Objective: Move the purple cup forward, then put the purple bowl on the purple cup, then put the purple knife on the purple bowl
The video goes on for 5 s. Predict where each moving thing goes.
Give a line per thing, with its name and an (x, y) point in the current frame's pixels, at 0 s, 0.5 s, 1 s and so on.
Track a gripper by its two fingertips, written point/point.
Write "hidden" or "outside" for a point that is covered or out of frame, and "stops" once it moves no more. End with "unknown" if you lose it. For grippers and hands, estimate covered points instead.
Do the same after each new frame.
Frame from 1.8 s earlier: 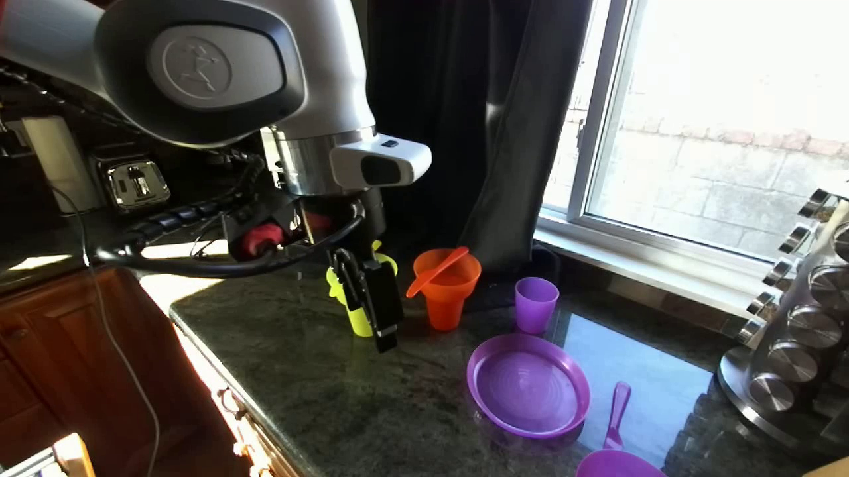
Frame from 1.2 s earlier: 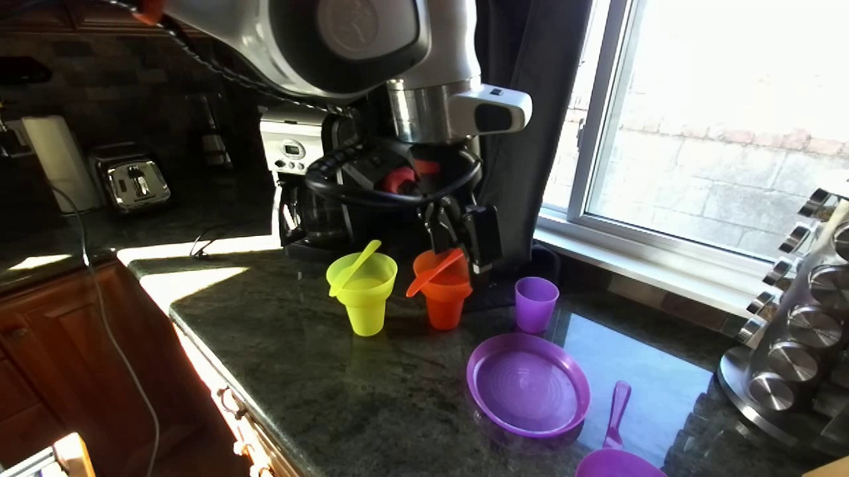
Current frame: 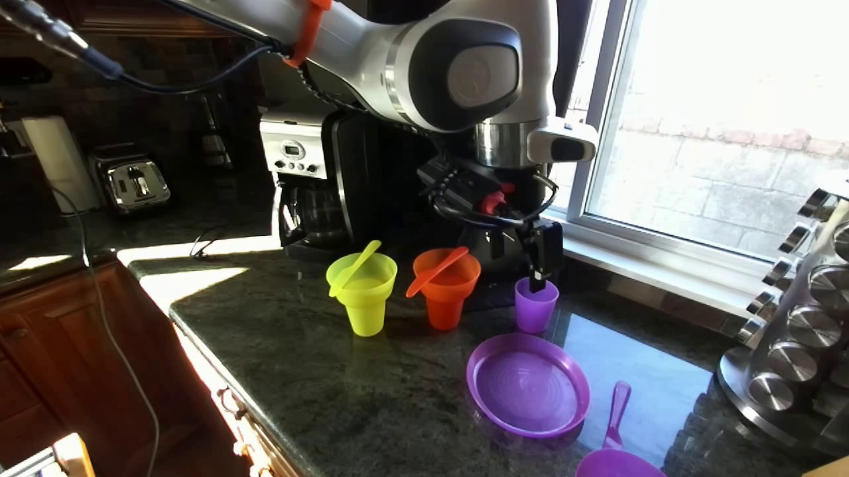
purple cup: (535, 303) (535, 303) (535, 303) (535, 303) (533, 305) (539, 306) (528, 318) (514, 330) (461, 347) (404, 365) (407, 374)
gripper: (537, 289)/(499, 260) (561, 295)/(525, 267) (571, 302)/(536, 274) (573, 311)/(539, 283) (566, 322)/(548, 307) (556, 314)/(554, 312) (557, 312)/(555, 311) (543, 338)/(540, 336) (476, 361)/(473, 359) (430, 370)/(427, 368) (424, 378)/(421, 376)

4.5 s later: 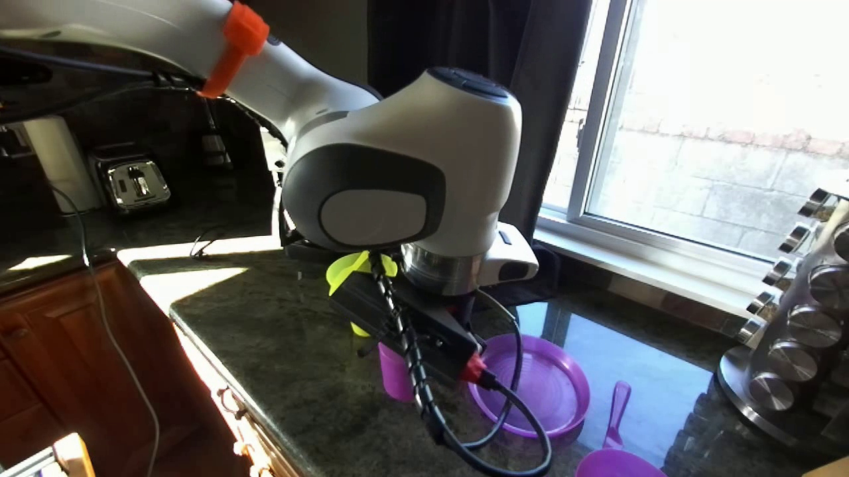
purple cup: (401, 366) (407, 374) (403, 376) (408, 386) (413, 395) (417, 402) stops
gripper: (429, 370)/(426, 369) (424, 378)/(421, 376) (426, 384)/(424, 382) (439, 403)/(437, 401) (439, 414)/(436, 411) (456, 416)/(428, 385) (501, 425)/(466, 361) (542, 464)/(524, 383) outside/(572, 421) outside/(598, 458) outside

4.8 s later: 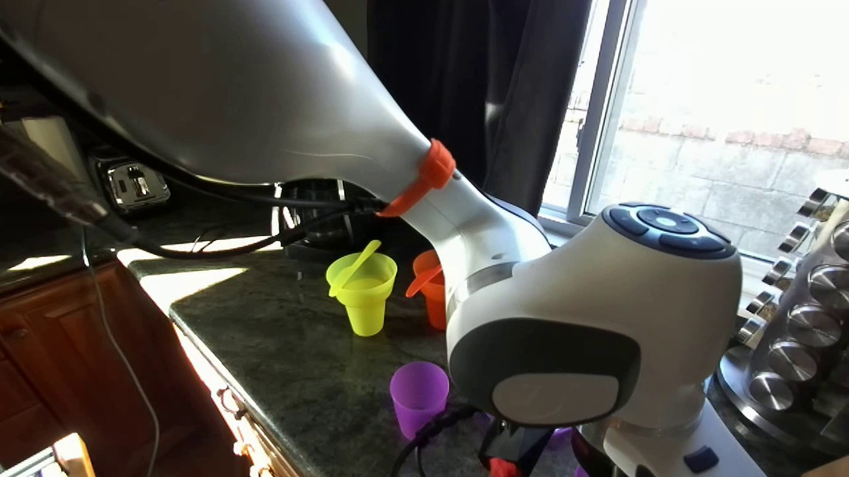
purple bowl: (621, 476) (623, 474) (616, 459) (612, 450) (590, 444) (529, 418) (481, 394) (459, 385) hidden hidden hidden
gripper: outside/(602, 474) outside outside outside outside (555, 445)/(554, 442) (511, 418)/(510, 415) (492, 407)/(491, 404) (474, 409)/(472, 406) (467, 406)/(465, 403) (459, 399)/(457, 397)

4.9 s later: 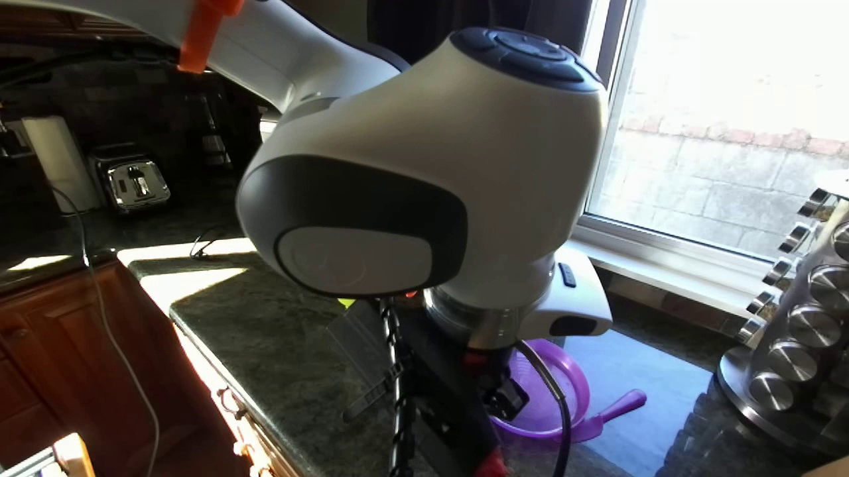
gripper: (460, 399)/(458, 397) (454, 399)/(452, 397) (449, 400)/(447, 398) (448, 399)/(446, 397) (447, 397)/(445, 395) (447, 397)/(445, 395) (447, 401)/(445, 399) (455, 409)/(439, 392) (473, 422)/(426, 372) (520, 414)/(472, 343) (530, 410)/(483, 337)

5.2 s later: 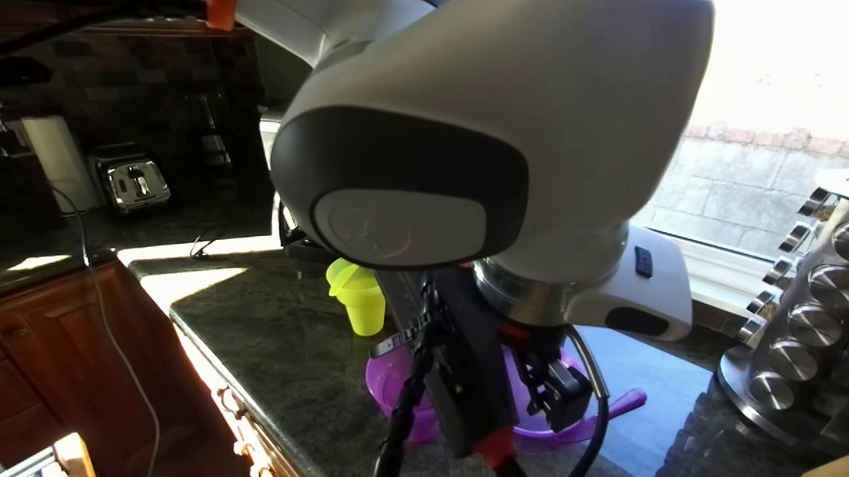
gripper: (535, 408)/(488, 336) (577, 393)/(535, 324) (620, 391)/(571, 331) (651, 411)/(596, 356) (649, 419)/(597, 366) (647, 427)/(599, 374) (644, 434)/(599, 382) (644, 434)/(603, 383) (636, 431)/(600, 386) (630, 426)/(610, 401) (626, 420)/(617, 409)

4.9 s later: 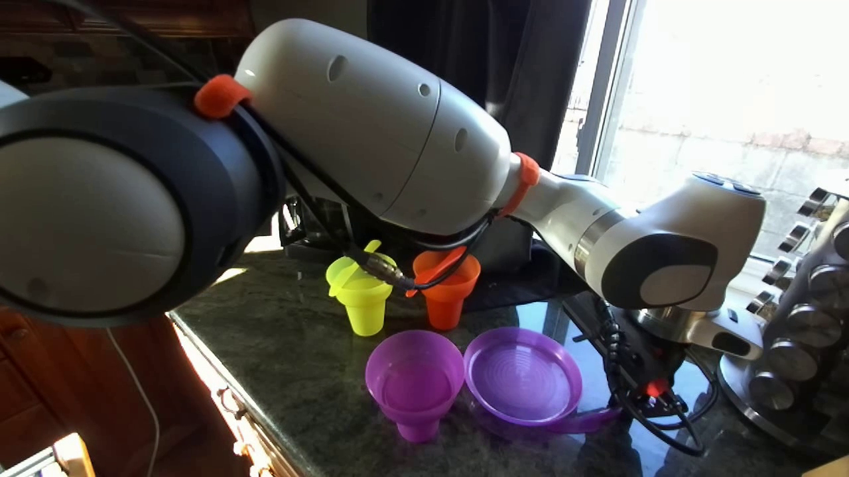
purple knife: (597, 419) (616, 432) (626, 430) (600, 413) (542, 390) (472, 369) (419, 359) (405, 360) (400, 362) stops
gripper: (626, 420)/(617, 409) (641, 430)/(632, 418) (665, 431)/(653, 419) (643, 412)/(630, 399) (587, 380)/(575, 367) (516, 358)/(505, 346) (464, 346)/(455, 334) (448, 342)/(439, 331) (440, 342)/(432, 332) stops

